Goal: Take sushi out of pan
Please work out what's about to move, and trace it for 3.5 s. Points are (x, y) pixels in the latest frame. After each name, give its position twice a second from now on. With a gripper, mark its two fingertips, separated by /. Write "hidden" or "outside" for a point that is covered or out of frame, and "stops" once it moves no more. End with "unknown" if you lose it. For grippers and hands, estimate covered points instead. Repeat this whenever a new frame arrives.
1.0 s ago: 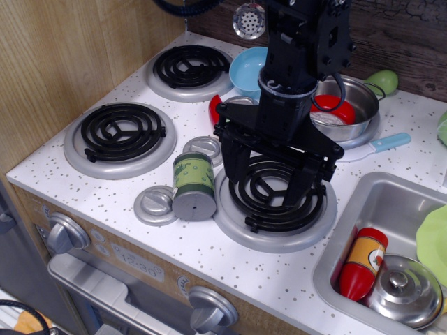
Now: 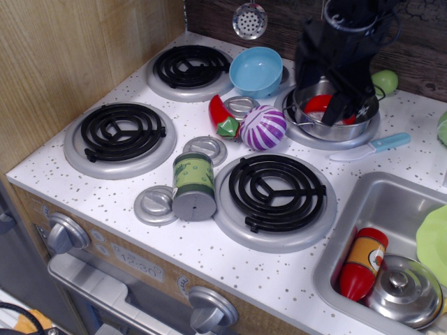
red and white sushi: (330, 113) (330, 113) (330, 113) (328, 113) (327, 112) (321, 112) (300, 115) (283, 165)
black robot gripper: (302, 90)/(328, 124) (329, 77)/(338, 104) (339, 87)/(346, 114) (337, 99)/(343, 123) (335, 107)/(341, 127) (329, 109)/(336, 126) (306, 112)/(318, 131) (289, 162)/(303, 181)

